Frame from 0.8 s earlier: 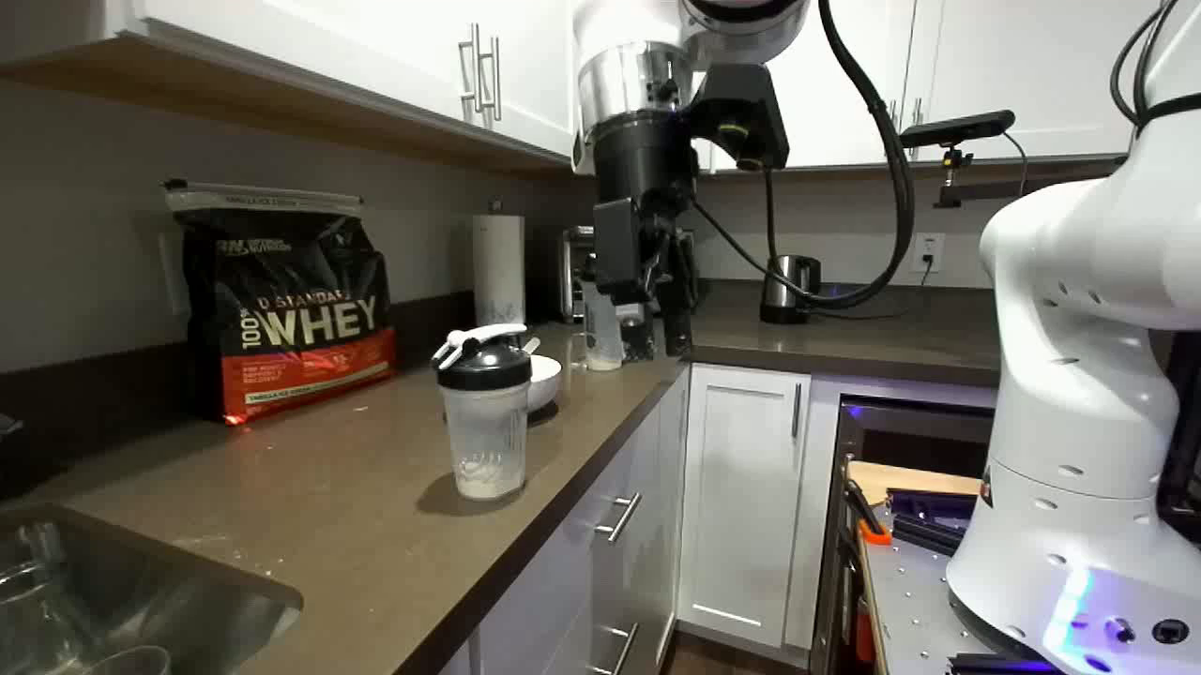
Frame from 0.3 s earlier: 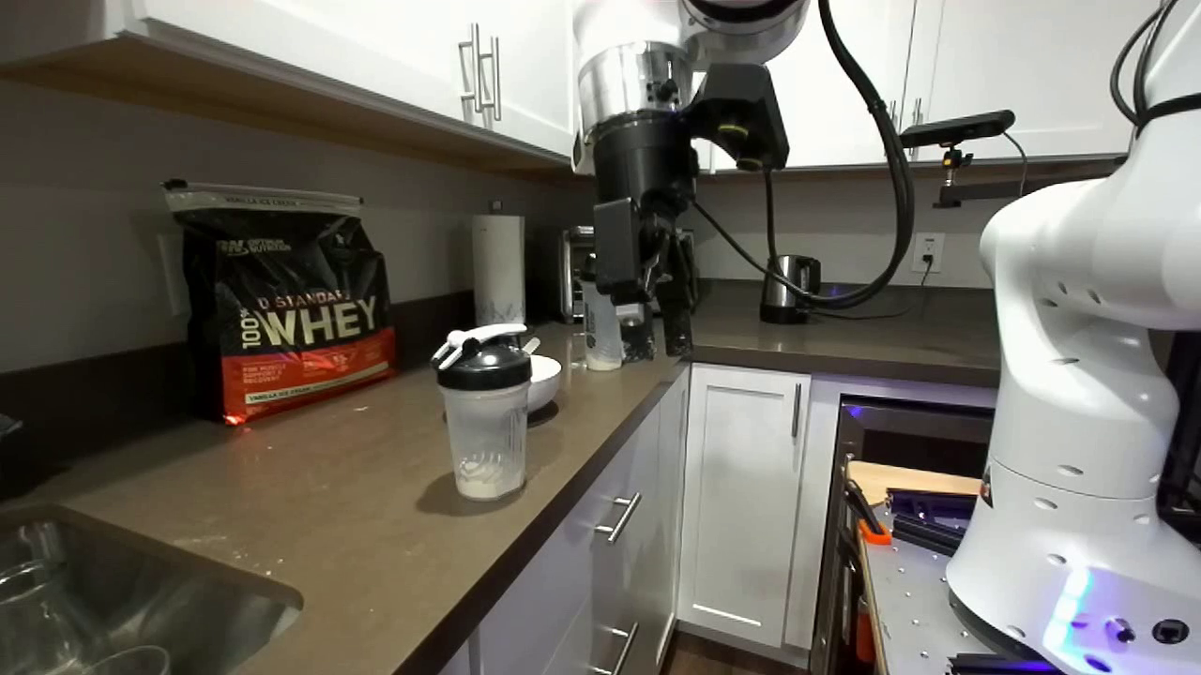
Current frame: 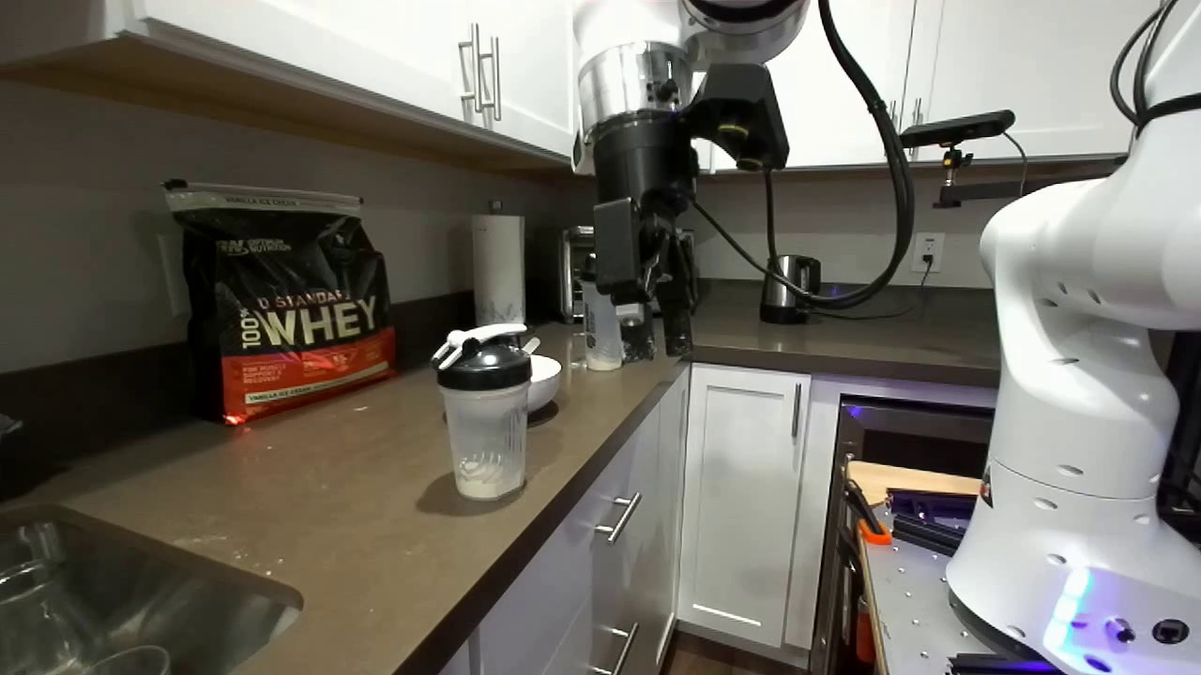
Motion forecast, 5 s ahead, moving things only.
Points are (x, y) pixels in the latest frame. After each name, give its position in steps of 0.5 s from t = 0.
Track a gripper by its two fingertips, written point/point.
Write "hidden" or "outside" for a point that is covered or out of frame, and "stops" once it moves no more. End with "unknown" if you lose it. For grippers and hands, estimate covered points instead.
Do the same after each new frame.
gripper: (680, 356)/(643, 362) (680, 355)/(643, 362) (650, 346)/(614, 353) (608, 338)/(592, 350) (580, 329)/(586, 348) (573, 325)/(579, 344) (531, 297)/(541, 319) (509, 309)/(525, 331) (511, 320)/(530, 340) (512, 329)/(530, 345) (504, 332)/(526, 348)

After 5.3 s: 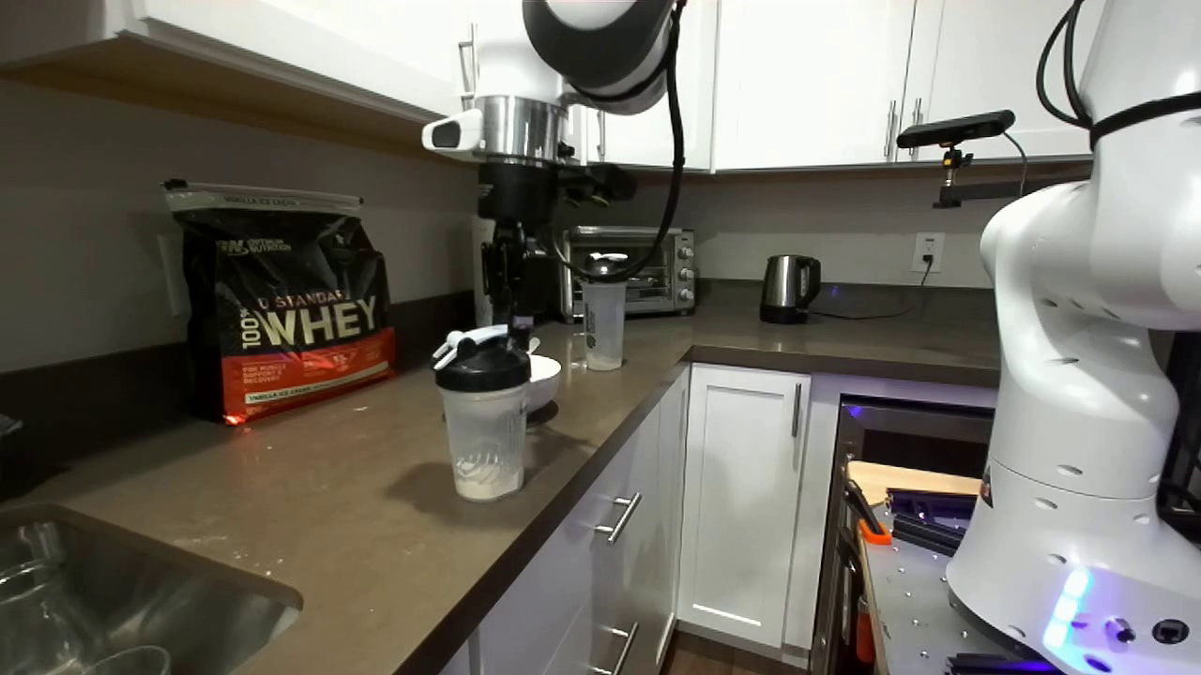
black shaker lid with white flip cap: (482, 362) (482, 362) (488, 354) (478, 338) (462, 321) (414, 328) (349, 347) (321, 390) (321, 432) (318, 453) (325, 470)
gripper: (504, 341)/(517, 351) (503, 341)/(515, 349) (511, 334)/(523, 340) (507, 320)/(518, 325) (488, 303)/(499, 308) (442, 307)/(452, 313) (384, 326)/(391, 334) (355, 366)/(361, 377) (354, 401)/(361, 416) (346, 421)/(353, 436) (341, 418)/(351, 442)

